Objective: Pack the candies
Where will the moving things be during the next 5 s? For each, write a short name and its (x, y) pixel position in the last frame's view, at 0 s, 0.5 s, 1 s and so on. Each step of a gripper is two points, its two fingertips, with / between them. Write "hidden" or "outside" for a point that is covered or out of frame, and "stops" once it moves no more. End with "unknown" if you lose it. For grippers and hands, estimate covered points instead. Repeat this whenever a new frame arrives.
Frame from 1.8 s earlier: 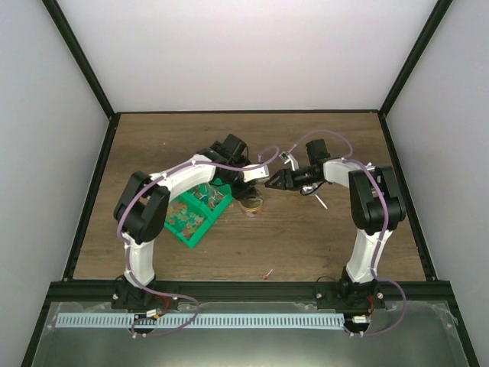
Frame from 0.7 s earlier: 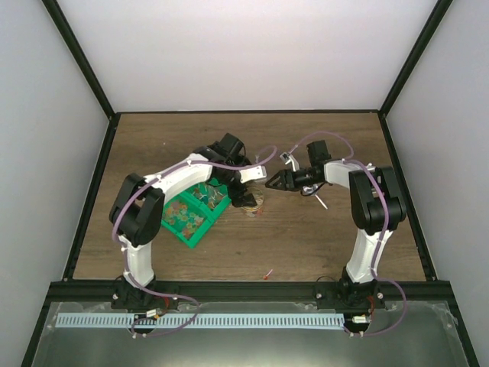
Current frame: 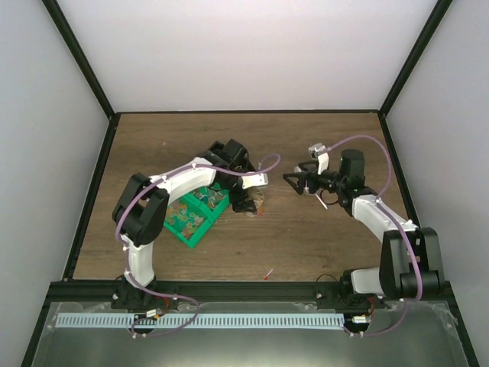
glass candy jar: (254, 203) (254, 204) (244, 215) (244, 216) (244, 217) stops
gold jar lid: (253, 199) (253, 200) (243, 211) stops
robot's left gripper: (251, 187)/(255, 211) (249, 193)/(252, 215) (241, 201)/(241, 224) (240, 203)/(239, 226) (241, 205)/(239, 228) (242, 206)/(239, 229) (242, 206)/(241, 228) (238, 205)/(238, 229) (236, 203)/(244, 226) (239, 202)/(249, 225) (241, 205)/(248, 226)
robot's right gripper: (284, 176)/(300, 165) (283, 188)/(297, 176) (250, 221)/(260, 200) (252, 234)/(264, 212) (248, 236)/(259, 214) (243, 233)/(254, 211) (240, 233)/(249, 213) stops

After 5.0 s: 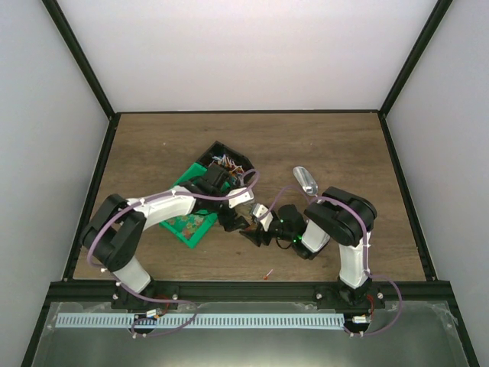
robot's left gripper: (241, 205)/(248, 226) (244, 204)/(244, 227) (239, 203)/(238, 228) (233, 203)/(236, 229) (230, 197)/(234, 222) (238, 207)/(237, 225) (244, 214)/(242, 226) (242, 219)/(239, 231) (241, 219)/(239, 229) (232, 213)/(231, 222) (236, 218)/(234, 228)

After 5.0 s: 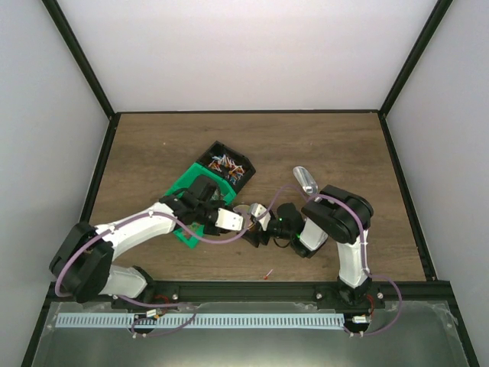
robot's left gripper: (238, 219)/(236, 229) (243, 221)/(241, 230) (230, 214)/(229, 219) (229, 215)/(228, 223) (243, 224)/(242, 232) (230, 220)/(229, 225) (234, 226)/(233, 234) (240, 223)/(239, 230) (225, 215)/(224, 222) (242, 223)/(242, 232) (233, 219)/(233, 226)

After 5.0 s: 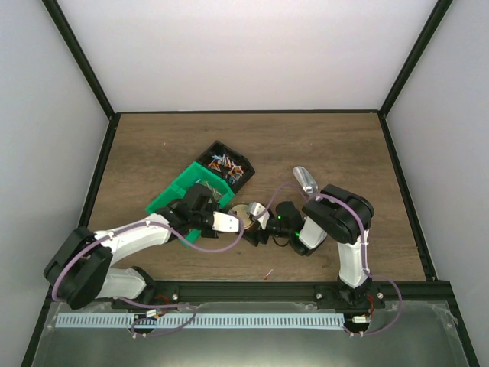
robot's left gripper: (232, 218)/(232, 225) (234, 219)/(233, 229) (241, 221)/(241, 230) (223, 216)/(223, 226) (241, 221)/(240, 233) (233, 221)/(233, 228) (236, 223)/(235, 232) (241, 221)/(240, 228) (221, 213)/(221, 219) (233, 197)/(237, 224) (231, 207)/(238, 233)

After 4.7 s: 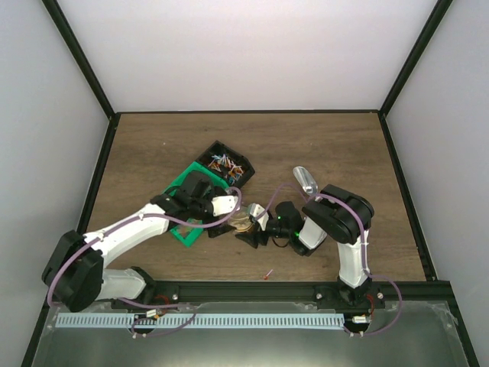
robot's left gripper: (230, 200)/(235, 229) (232, 206)/(240, 232) (235, 210)/(243, 233) (237, 208)/(246, 230) (238, 208)/(244, 231) (241, 210)/(238, 233) (241, 208)/(236, 231) (220, 191)/(221, 219) (214, 182)/(218, 209) (205, 159)/(216, 183) (167, 97)/(189, 105)
robot's right gripper: (236, 236)/(244, 216) (236, 236)/(243, 216) (236, 236)/(243, 216) (236, 236)/(243, 216) (236, 237)/(243, 216) (236, 237)/(243, 216) (235, 236)/(243, 216) (235, 239)/(244, 216) (240, 239)/(251, 216) (248, 221)/(262, 199) (283, 137)/(307, 123)

